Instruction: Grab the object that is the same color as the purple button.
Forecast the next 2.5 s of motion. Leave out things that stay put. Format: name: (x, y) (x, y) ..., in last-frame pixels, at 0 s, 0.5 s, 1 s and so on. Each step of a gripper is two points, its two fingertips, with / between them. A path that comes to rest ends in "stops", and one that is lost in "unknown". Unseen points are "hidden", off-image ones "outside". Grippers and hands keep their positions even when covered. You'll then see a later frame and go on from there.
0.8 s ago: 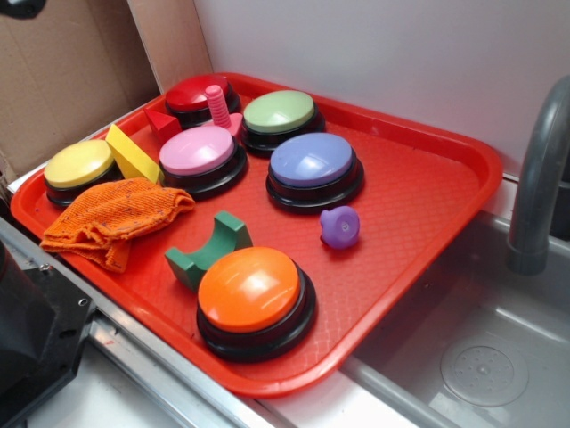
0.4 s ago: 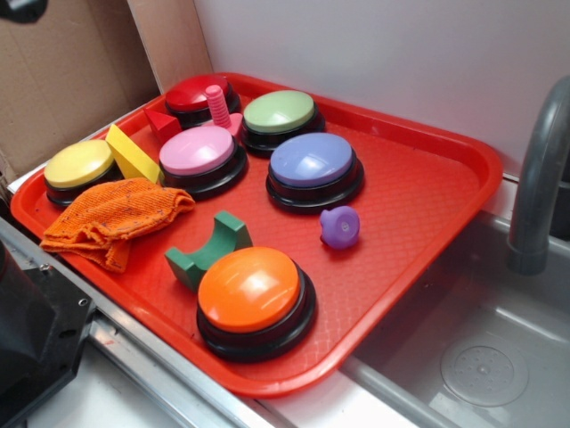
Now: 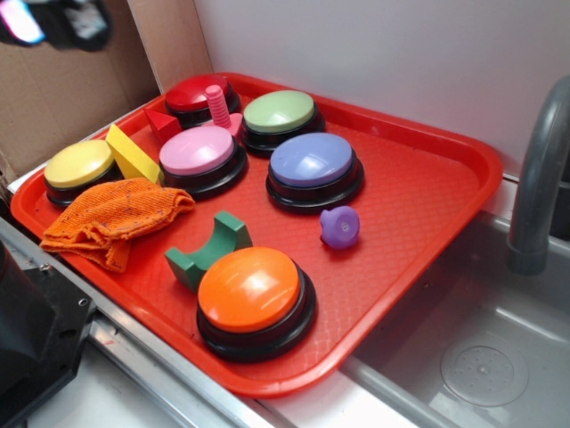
purple rubber duck: (339, 227) (339, 227) (339, 227) (345, 229) (315, 197) (282, 164)
robot's right gripper: (50, 50)/(99, 53) (216, 127)/(278, 129) (301, 215)/(367, 229) (330, 239)/(395, 259) (337, 237)/(379, 251) (251, 152)/(286, 162)

